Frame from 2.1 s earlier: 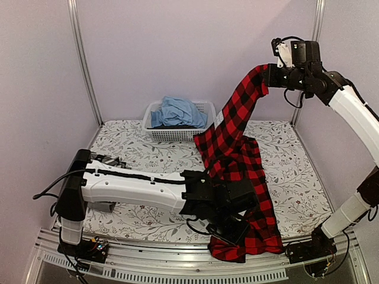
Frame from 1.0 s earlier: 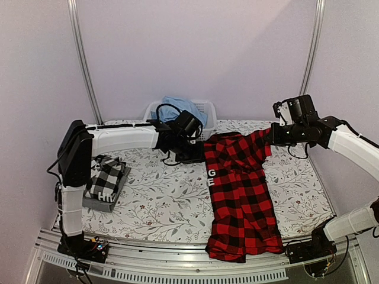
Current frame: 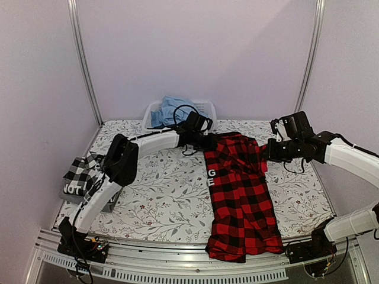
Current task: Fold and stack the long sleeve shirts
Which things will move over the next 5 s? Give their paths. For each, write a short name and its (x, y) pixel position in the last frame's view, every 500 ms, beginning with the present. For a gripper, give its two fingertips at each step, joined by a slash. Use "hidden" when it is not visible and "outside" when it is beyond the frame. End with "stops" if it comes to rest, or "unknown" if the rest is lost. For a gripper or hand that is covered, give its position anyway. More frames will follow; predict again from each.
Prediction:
red and black plaid shirt: (241, 197) (240, 198) (243, 198) (248, 189) (248, 180) (248, 179) (248, 179) (247, 179) (246, 179) (246, 178) (246, 176)
robot's left gripper: (216, 147)/(217, 146) (210, 147)/(213, 147) (197, 126)/(200, 126) (194, 140)/(198, 141) (193, 188)/(199, 190) (201, 202)/(208, 205) (206, 209)/(208, 210) (205, 212)/(205, 212) (200, 218)/(202, 219) (204, 197)/(209, 199) (221, 204)/(226, 205)
robot's right gripper: (261, 154)/(261, 154) (244, 153)/(244, 153) (222, 156)/(222, 156) (247, 145)/(247, 145) (242, 138)/(242, 138) (241, 138)/(241, 138) (241, 137)/(241, 137) (241, 137)/(241, 137) (241, 136)/(241, 136) (238, 123)/(238, 123) (243, 106)/(243, 106)

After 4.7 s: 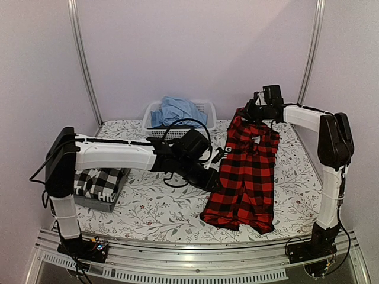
robot's left gripper: (216, 187)/(221, 189) (223, 206)/(227, 207) (221, 199)/(226, 200) (214, 190)/(219, 192) (209, 190)/(213, 191) (204, 189)/(208, 190) (201, 191)/(206, 192) (201, 190)/(206, 191) (200, 190)/(205, 190) (202, 184)/(207, 185) (207, 176)/(211, 177)
robot's right gripper: (238, 114)/(238, 114) (244, 106)/(244, 106) (281, 112)/(281, 112) (287, 102)/(287, 102) (240, 149)/(240, 149) (228, 171)/(228, 171) (227, 186)/(230, 185) (232, 165)/(243, 165) (249, 143)/(251, 144) (248, 141)/(249, 142) (246, 136)/(250, 140)

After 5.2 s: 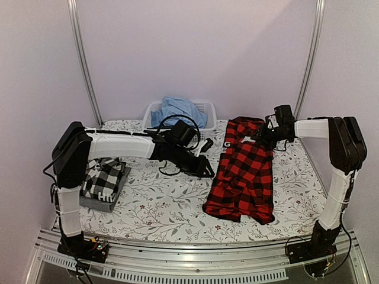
robot's left gripper: (209, 175)/(213, 175) (208, 177)/(212, 177) (207, 176)/(211, 176) (199, 185)/(203, 186) (209, 174)/(213, 174) (217, 178)/(223, 179) (220, 181)/(223, 181) (221, 179)/(221, 179) (218, 183)/(218, 183) (216, 183)/(219, 183) (207, 173)/(214, 173)
robot's right gripper: (251, 138)/(255, 141) (256, 155)/(258, 157) (256, 150)/(261, 153) (260, 170)/(266, 173) (261, 152)/(268, 156) (255, 144)/(262, 147) (254, 143)/(262, 146) (250, 138)/(258, 141) (246, 147)/(253, 150) (244, 140)/(254, 145) (252, 144)/(262, 149)

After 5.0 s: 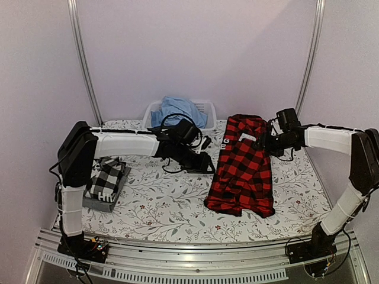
red and black plaid shirt: (245, 166) (245, 166) (245, 166) (245, 166) (243, 169) (241, 173) (241, 173) (240, 175) (240, 176) (241, 171) (243, 166)
robot's left gripper: (206, 172)/(214, 172) (200, 180)/(207, 180) (200, 190)/(207, 189) (204, 199)/(210, 198) (204, 206)/(204, 206) (197, 207)/(197, 207) (198, 207)/(198, 207) (201, 212)/(201, 212) (201, 211)/(201, 211) (203, 207)/(203, 207) (212, 184)/(212, 184)
robot's right gripper: (253, 146)/(263, 151) (259, 181)/(268, 185) (262, 210)/(274, 215) (262, 213)/(271, 217) (254, 224)/(254, 224) (246, 222)/(260, 227) (254, 218)/(263, 224) (255, 220)/(261, 225) (255, 215)/(263, 221) (257, 219)/(258, 219) (255, 196)/(255, 196)

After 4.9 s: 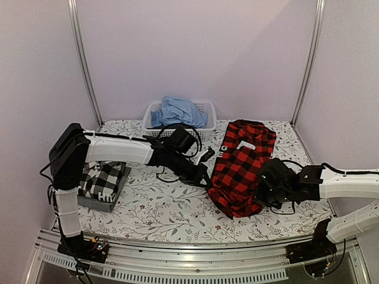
red and black plaid shirt: (243, 167) (243, 161) (245, 154) (245, 154) (245, 155) (245, 155) (243, 158) (230, 171) stops
robot's left gripper: (211, 186)/(211, 186) (219, 170)/(219, 170) (226, 147)/(226, 147) (220, 145)/(229, 145) (215, 137)/(223, 137) (212, 155)/(221, 155) (212, 177)/(216, 178) (193, 199)/(197, 200) (197, 175)/(204, 176) (205, 174)/(211, 174) (208, 173)/(208, 173)
robot's right gripper: (255, 197)/(255, 197) (258, 185)/(258, 185) (268, 164)/(268, 164) (262, 147)/(274, 152) (255, 142)/(264, 145) (250, 162)/(260, 164) (244, 177)/(254, 179) (232, 193)/(247, 195) (252, 179)/(268, 185) (254, 183)/(265, 186) (256, 177)/(256, 177)

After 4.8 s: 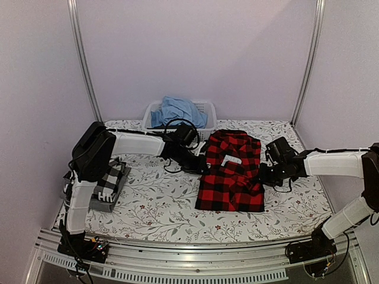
red and black plaid shirt: (231, 172) (230, 177) (229, 183) (228, 190) (228, 196) stops
robot's left gripper: (207, 173)/(209, 173) (206, 173)/(206, 173) (189, 227)/(193, 229) (198, 188)/(204, 189) (199, 192)/(207, 192) (203, 190)/(208, 191) (208, 188)/(208, 188) (209, 186)/(209, 186) (211, 183)/(211, 183) (219, 165)/(219, 165) (205, 169)/(212, 170)
robot's right gripper: (256, 179)/(260, 180) (250, 182)/(250, 182) (251, 225)/(261, 225) (247, 196)/(259, 197) (241, 188)/(250, 191) (240, 191)/(244, 192) (244, 187)/(244, 187) (240, 188)/(247, 189) (245, 188)/(245, 188) (249, 170)/(249, 170) (245, 169)/(256, 171)

